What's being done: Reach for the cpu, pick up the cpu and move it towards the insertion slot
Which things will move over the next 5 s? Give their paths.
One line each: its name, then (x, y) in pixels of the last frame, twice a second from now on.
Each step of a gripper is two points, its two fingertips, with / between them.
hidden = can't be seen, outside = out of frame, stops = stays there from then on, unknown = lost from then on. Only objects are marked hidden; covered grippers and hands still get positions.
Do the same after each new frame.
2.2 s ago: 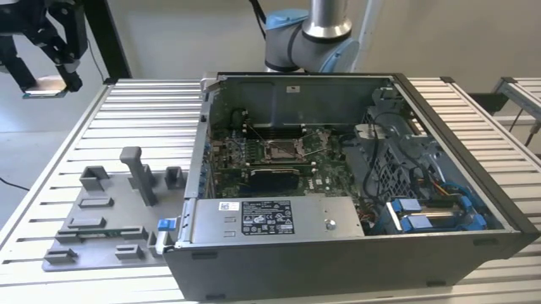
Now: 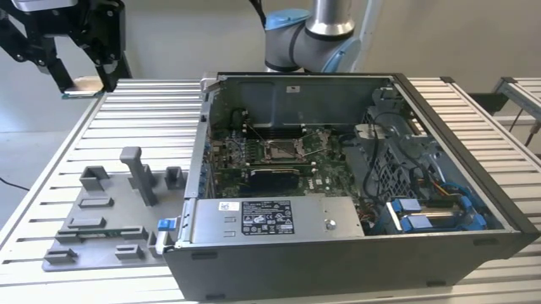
silver square cpu: (85, 87) (95, 87) (105, 87) (115, 86) (126, 86) (140, 87) (153, 87) (164, 87) (173, 88) (182, 88) (191, 89)
gripper: (97, 91)/(97, 91) (106, 92)/(106, 92) (116, 92)/(116, 92) (126, 93)/(126, 93) (137, 93)/(137, 93) (151, 93)/(151, 93) (164, 94)/(164, 94) (174, 94)/(174, 94) (182, 95)/(182, 95) (190, 96)/(190, 96) (198, 97)/(198, 97)

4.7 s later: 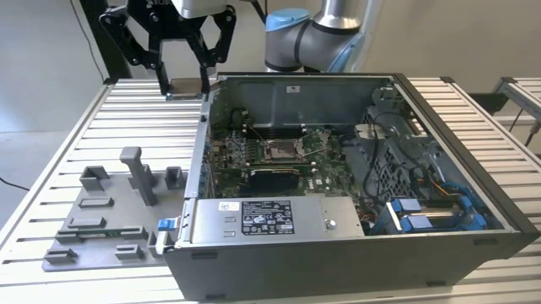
silver square cpu: (185, 89) (195, 90) (205, 90) (222, 90) (239, 90) (256, 90) (269, 90) (281, 90) (293, 90) stops
gripper: (193, 97)/(193, 97) (201, 98)/(201, 98) (213, 99)/(213, 99) (230, 100)/(230, 100) (246, 101)/(246, 101) (261, 101)/(261, 101) (276, 101)/(276, 101) (288, 101)/(288, 101) (296, 101)/(296, 101) stops

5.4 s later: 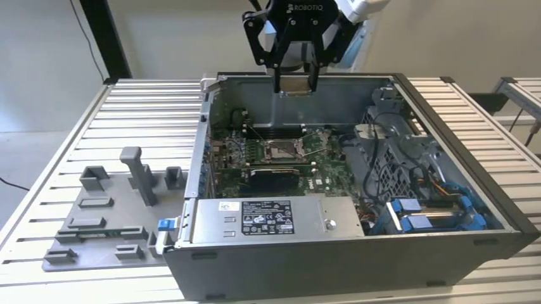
silver square cpu: (295, 85) (294, 84) (295, 84) (295, 83) (294, 82) (294, 80) (292, 77) (291, 75) (291, 73) stops
gripper: (296, 98)/(296, 98) (296, 95)/(296, 95) (297, 95)/(297, 95) (296, 94)/(296, 94) (296, 92)/(296, 92) (295, 90)/(295, 90) (294, 87)/(294, 87) (293, 84)/(293, 84) (292, 82)/(292, 82) (292, 80)/(292, 80) (291, 78)/(291, 78)

